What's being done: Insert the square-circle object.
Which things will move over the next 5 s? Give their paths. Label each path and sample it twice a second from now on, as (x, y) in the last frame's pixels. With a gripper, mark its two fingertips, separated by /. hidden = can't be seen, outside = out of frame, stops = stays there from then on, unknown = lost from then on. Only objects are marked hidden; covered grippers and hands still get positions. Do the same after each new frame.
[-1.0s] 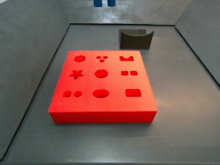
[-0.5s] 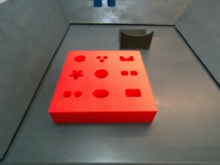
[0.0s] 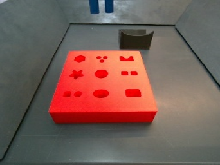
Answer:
blue two-pronged peg: (101, 2) (103, 4) (92, 23) (82, 42) (71, 61) (72, 70) (70, 75) (65, 80) (62, 82) (64, 79) (66, 76)
gripper: outside outside (109, 4)/(85, 7) (104, 42)/(82, 44) (83, 63)/(64, 65) (83, 74)/(65, 75) (80, 77)/(62, 78) (75, 81)/(56, 82) (73, 83)/(54, 84) (74, 81)/(55, 82) (77, 77)/(58, 79)

